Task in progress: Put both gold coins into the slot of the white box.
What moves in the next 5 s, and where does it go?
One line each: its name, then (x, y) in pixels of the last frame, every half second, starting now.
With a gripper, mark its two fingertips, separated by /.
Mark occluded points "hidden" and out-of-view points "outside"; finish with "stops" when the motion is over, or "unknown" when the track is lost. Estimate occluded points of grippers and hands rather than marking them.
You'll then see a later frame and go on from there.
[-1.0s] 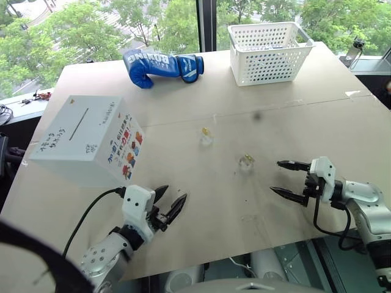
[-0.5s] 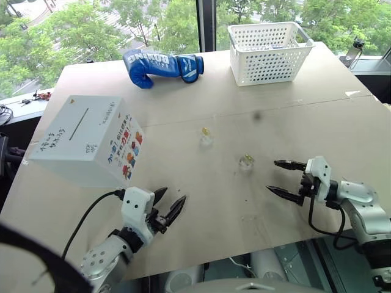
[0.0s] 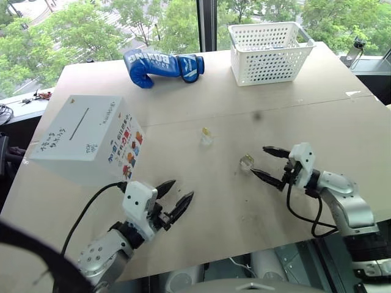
gold coin: (249, 158) (248, 157) (246, 155) (235, 152) (227, 159) (224, 165) (199, 150) (141, 110) hidden hidden hidden
left gripper: (176, 180)/(194, 191) (185, 183)/(203, 198) (185, 179)/(203, 192) (203, 160)/(219, 165) (216, 158)/(225, 161) (218, 161)/(224, 163) (196, 145)/(200, 147) (140, 104)/(143, 106) (63, 98)/(66, 101) (65, 126)/(68, 129) (69, 123)/(72, 126)
right gripper: (263, 148)/(250, 169) (249, 155)/(247, 160) (247, 155)/(246, 158) (239, 151)/(237, 154) (232, 156)/(230, 160) (228, 162)/(227, 166) (227, 148)/(225, 157) (227, 113)/(225, 134) (206, 96)/(204, 128) (200, 98)/(200, 132) (200, 101)/(200, 134)

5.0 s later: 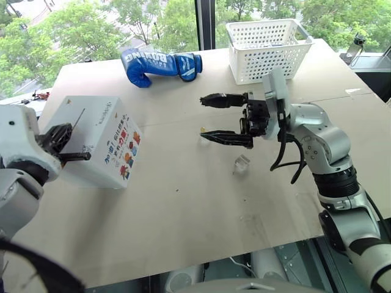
gold coin: (204, 131) (203, 131) (196, 130) (185, 116) (175, 102) (169, 91) (168, 87) (111, 59) (89, 90) (68, 122) hidden
left gripper: (69, 123)/(72, 126) (59, 132)/(99, 132) (140, 151)/(166, 169) (149, 127)/(166, 139) (158, 103)/(167, 108) (165, 90)/(169, 91) (165, 89)/(169, 90) (107, 58)/(111, 59) (87, 90)/(91, 91) (68, 121)/(71, 122) (56, 132)/(65, 132)
right gripper: (200, 101)/(200, 134) (200, 107)/(197, 138) (197, 122)/(185, 139) (187, 110)/(179, 122) (177, 98)/(172, 104) (170, 87)/(169, 91) (167, 83)/(165, 86) (191, 91)/(188, 106) (183, 92)/(181, 111) (175, 93)/(175, 117) (173, 95)/(174, 119)

